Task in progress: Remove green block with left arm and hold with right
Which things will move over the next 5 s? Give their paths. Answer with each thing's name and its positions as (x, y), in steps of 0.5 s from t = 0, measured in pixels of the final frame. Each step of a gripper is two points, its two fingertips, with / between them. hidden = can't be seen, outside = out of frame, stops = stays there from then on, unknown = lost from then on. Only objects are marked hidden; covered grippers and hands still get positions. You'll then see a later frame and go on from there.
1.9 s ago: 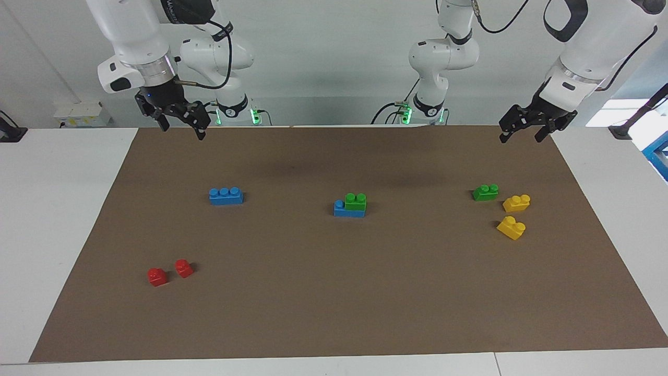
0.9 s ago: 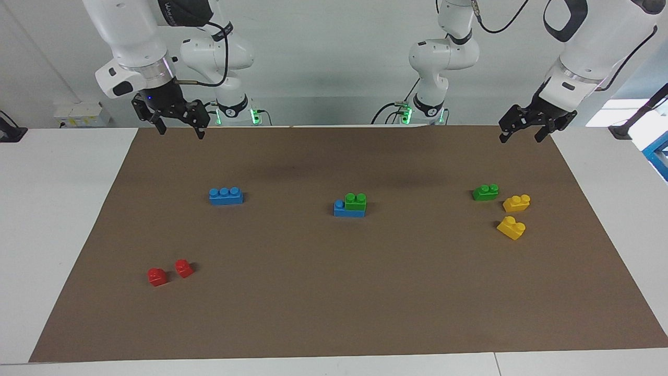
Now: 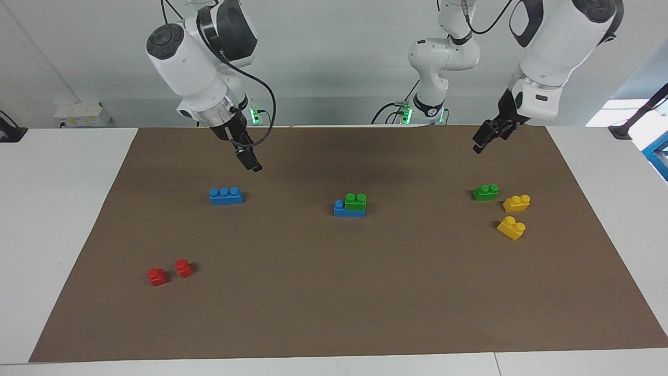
robot's left gripper: (479, 151)/(503, 138) (442, 161)/(447, 138) (414, 165)/(412, 142) (387, 186)/(380, 163) (379, 201)/(370, 178) (376, 207)/(367, 184) (367, 209)/(358, 186) (362, 209)/(355, 187) (363, 210)/(355, 187) (362, 209)/(355, 188) (358, 204)/(356, 196)
robot's right gripper: (250, 146)/(259, 169) (288, 161)/(292, 187) (319, 174)/(319, 199) (325, 177)/(325, 201) (327, 184)/(327, 207) (336, 193)/(335, 215) (336, 197)/(336, 219) (336, 201)/(337, 220) (339, 207)/(340, 215) stops

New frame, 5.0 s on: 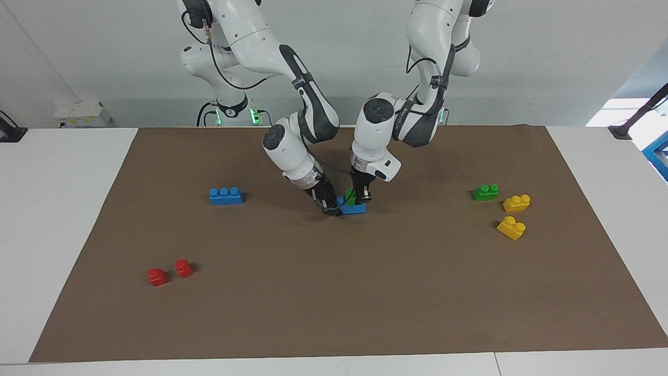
green block: (355, 195) (358, 191) (386, 185) (436, 193) (461, 203) (462, 209) stops
long blue block: (351, 206) (351, 206) (342, 209) (309, 218) (246, 226) (233, 225) (229, 224) stops
robot's left gripper: (358, 204)/(356, 196) (360, 200)/(357, 191) (389, 190)/(386, 181) (447, 202)/(448, 193) (464, 212)/(466, 204) (462, 218)/(466, 211) (461, 219)/(467, 209) (476, 214)/(488, 195) (493, 188)/(510, 172) (498, 150)/(525, 142) (499, 140)/(531, 136)
robot's right gripper: (339, 207)/(340, 215) (338, 207)/(339, 215) (335, 210)/(336, 218) (293, 224)/(294, 233) (235, 227)/(234, 237) (224, 226)/(222, 235) (220, 224)/(219, 233) (218, 223)/(218, 233) (210, 210)/(209, 234) (175, 188)/(182, 209) (140, 160)/(167, 170)

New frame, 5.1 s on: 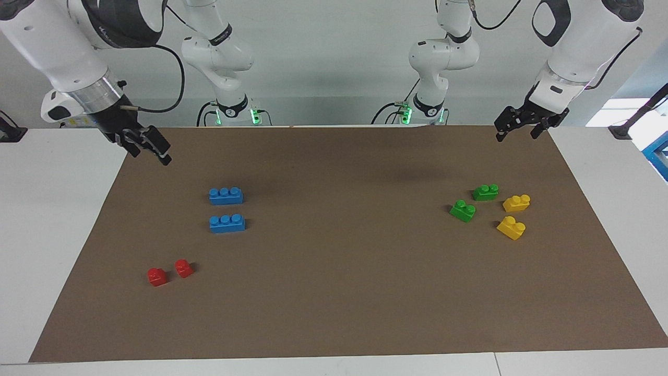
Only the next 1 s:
robot's right gripper: (138, 154)/(167, 161) (141, 125)/(180, 124) (144, 126)/(184, 125)

